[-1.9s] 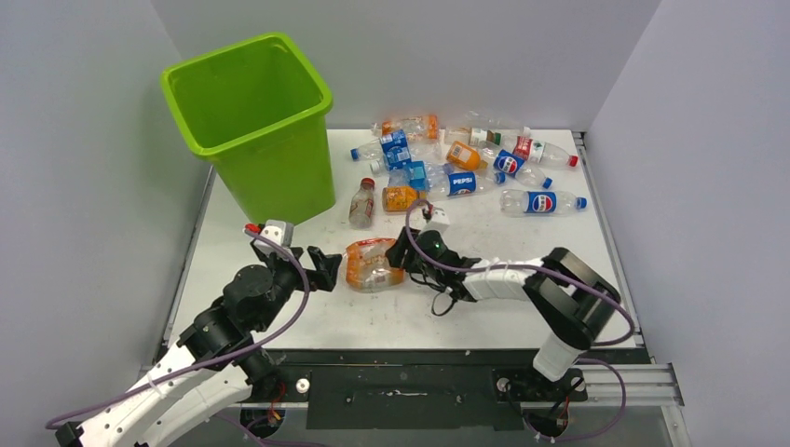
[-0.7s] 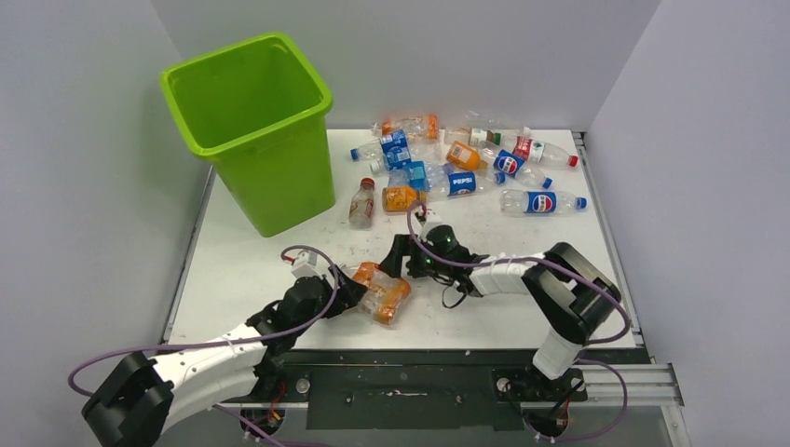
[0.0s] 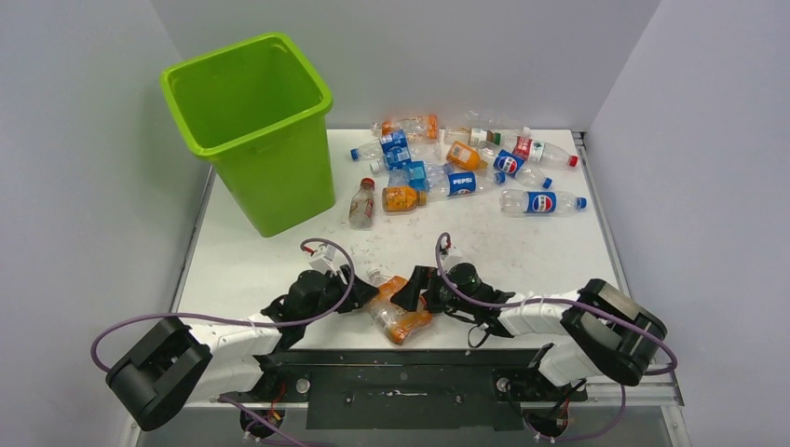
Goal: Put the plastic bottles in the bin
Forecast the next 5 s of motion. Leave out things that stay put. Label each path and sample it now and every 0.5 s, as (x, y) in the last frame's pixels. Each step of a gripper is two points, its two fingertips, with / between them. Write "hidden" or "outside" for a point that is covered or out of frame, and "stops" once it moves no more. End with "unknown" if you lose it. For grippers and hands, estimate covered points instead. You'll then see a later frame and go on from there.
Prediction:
large crushed bottle with orange label: (396, 309) (395, 312) (400, 292) (410, 282) (414, 276) (411, 273) (403, 273) (308, 142) (259, 48) hidden hidden
robot's left gripper: (367, 292)/(377, 289) (371, 287)/(382, 285) (352, 259)/(372, 260) (366, 205)/(383, 218) (393, 226)/(410, 239) (402, 234)/(412, 242) (405, 236)/(412, 242) (288, 107)/(303, 110) (213, 4)/(233, 2) (230, 10)/(280, 12) (303, 58)/(361, 79)
robot's right gripper: (392, 299)/(416, 298) (396, 299)/(405, 300) (404, 281)/(411, 276) (414, 274)/(424, 263) (417, 270)/(428, 260) (415, 270)/(427, 260) (402, 282)/(434, 255) (408, 269)/(442, 249) (421, 279)/(456, 266) (426, 282)/(462, 271) (440, 246)/(478, 244)

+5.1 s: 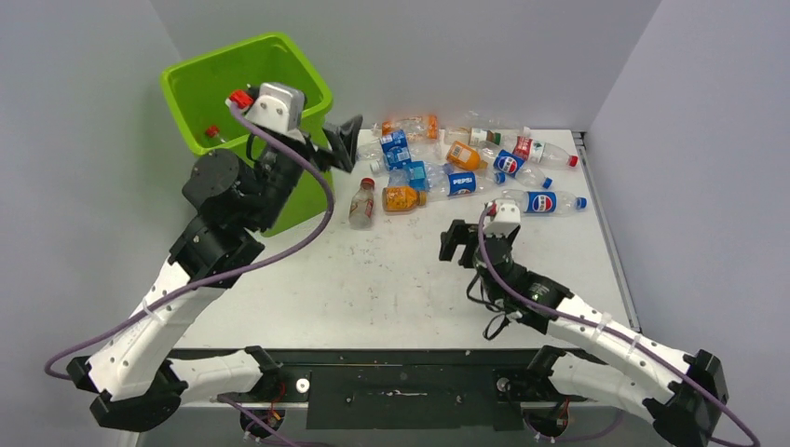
clear Pepsi bottle with round logo: (542, 201) (542, 201) (542, 201) (543, 202) (543, 202) (499, 176) (415, 259) (406, 274) (399, 281) stops
robot's left gripper: (310, 95)/(363, 115) (323, 241)/(359, 252) (322, 243)/(357, 249) (320, 243)/(355, 248) (321, 244)/(356, 249) (317, 245)/(352, 250) (335, 240)/(365, 250) (373, 236)/(394, 253) (398, 253)/(408, 277) (406, 263)/(409, 276) (392, 223)/(402, 253)
robot's right gripper: (444, 233)/(481, 235) (498, 202)/(522, 225) (527, 194)/(540, 224) (533, 192)/(542, 221) (529, 193)/(535, 213) (487, 182)/(499, 192) (408, 282)/(420, 271) (394, 295)/(406, 281) (390, 303)/(400, 289) (387, 306)/(404, 283) (389, 300)/(398, 288)

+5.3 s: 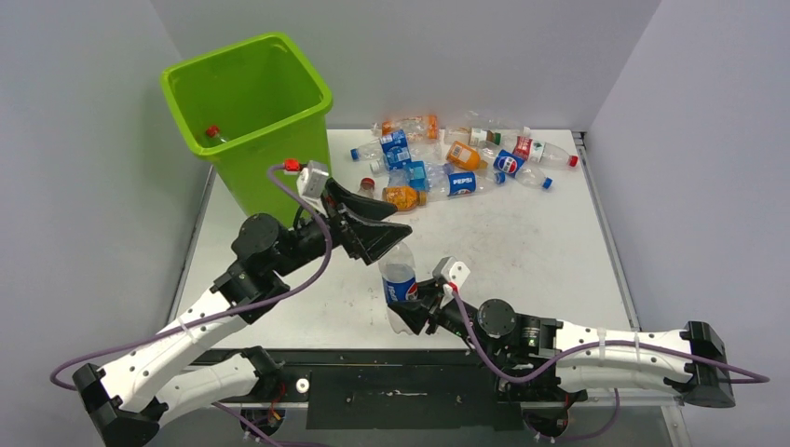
clear Pepsi bottle with round logo: (399, 280) (400, 279) (377, 234) hidden hidden hidden hidden hidden hidden hidden hidden
robot's left gripper: (397, 207)/(410, 226) (405, 225)/(410, 231) (372, 183)/(382, 191) (206, 24)/(229, 25) (179, 18)/(237, 2) (253, 57)/(312, 65) (321, 223)/(356, 236) (315, 234)/(347, 243) stops
robot's right gripper: (390, 300)/(399, 288) (392, 299)/(401, 286) (381, 301)/(404, 268) (414, 294)/(434, 263) (415, 281)/(445, 259) (431, 260)/(468, 250) (478, 202)/(507, 218) (476, 168)/(493, 192) (466, 175)/(478, 202) (461, 165)/(472, 193) (463, 180)/(467, 193)

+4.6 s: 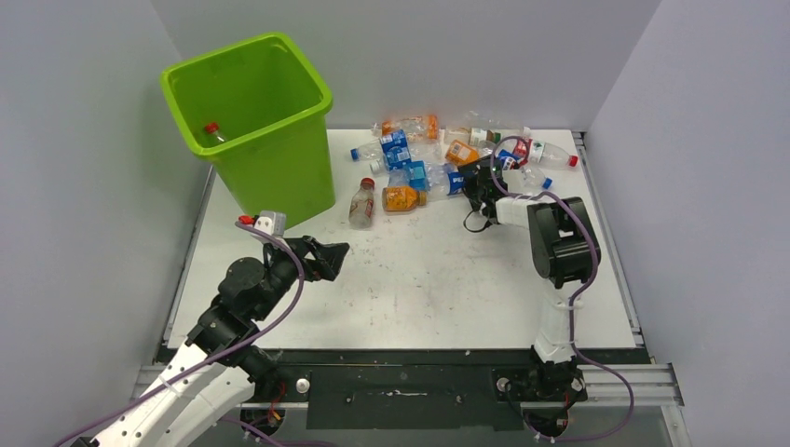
clear Pepsi bottle with blue text label: (465, 182) (466, 193) (440, 217) (417, 241) (410, 259) (405, 266) (406, 267) (408, 264) (410, 260) (378, 218) (317, 142)
robot's left gripper: (316, 238)/(347, 243) (315, 239)/(347, 244) (316, 237)/(347, 243) (348, 221)/(372, 230) (384, 215)/(399, 231) (407, 234)/(412, 246) (407, 232)/(410, 241) (393, 211)/(407, 232) (398, 198)/(417, 212) (409, 211)/(415, 216) (291, 105)/(304, 108)
robot's right gripper: (461, 168)/(471, 192) (464, 185)/(470, 197) (454, 179)/(464, 186) (414, 253)/(425, 241) (408, 270)/(416, 255) (401, 278)/(409, 263) (396, 282)/(410, 258) (398, 276)/(406, 263) (401, 274)/(409, 262) (396, 285)/(417, 256) (443, 248)/(469, 221)

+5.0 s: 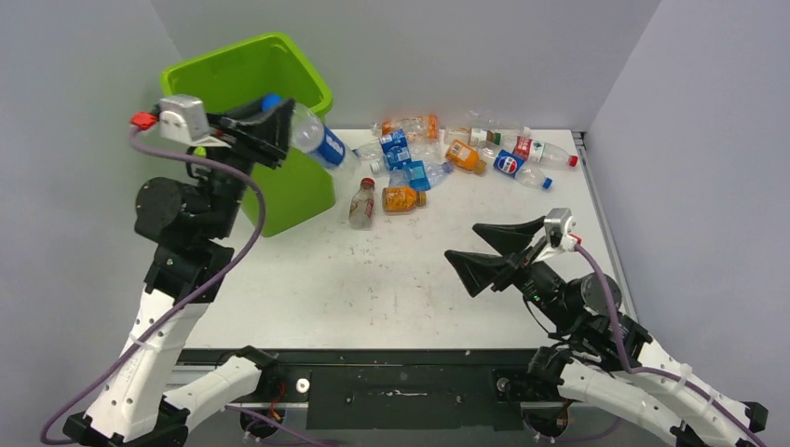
clear Pepsi bottle with blue text label: (312, 136) (248, 52) hidden hidden hidden hidden hidden hidden hidden hidden hidden
clear Pepsi bottle with round logo: (515, 167) (515, 167) (515, 167) (515, 167) (515, 167) (515, 167) (515, 167) (515, 167) (515, 167) (514, 169) (511, 185)
robot's left gripper: (276, 94)/(290, 96) (218, 9)/(234, 6) (239, 22)/(291, 15) (294, 86)/(347, 108) (341, 234)/(375, 254) (333, 238)/(368, 247) stops
robot's right gripper: (445, 249)/(471, 224) (449, 258)/(482, 253) (453, 257)/(488, 253) (456, 252)/(492, 253) (447, 241)/(484, 243) (506, 192)/(531, 216) (564, 154)/(576, 183) (565, 150)/(571, 178) (574, 140)/(572, 169) (567, 149)/(566, 163) (562, 157)/(562, 167)

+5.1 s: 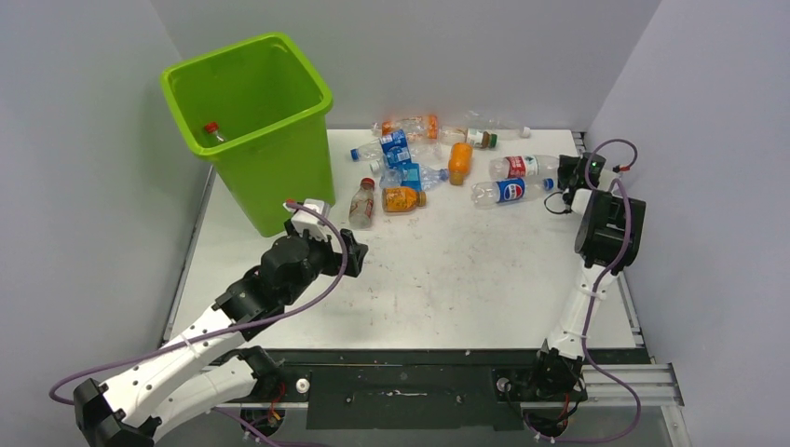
water bottle with red label and cap: (528, 167) (500, 153) (450, 204) (418, 254) (410, 262) (409, 254) (412, 248) (418, 249) (414, 255) (412, 252) (404, 242)
robot's left gripper: (329, 238)/(365, 245) (326, 235)/(362, 243) (333, 228)/(364, 241) (394, 244)/(412, 266) (413, 258)/(417, 267) (404, 241)/(406, 250) (406, 239)/(411, 251) (380, 190)/(402, 206) (392, 187)/(418, 199) (408, 202)/(422, 212) (385, 181)/(395, 186)
robot's right gripper: (563, 158)/(562, 169) (574, 117)/(573, 128) (477, 143)/(485, 144) (414, 222)/(417, 216) (412, 220)/(414, 212) (428, 260)/(433, 233) (395, 280)/(399, 269) (402, 279)/(409, 267) (403, 284)/(412, 272) (403, 282)/(412, 271) (405, 279)/(428, 253)

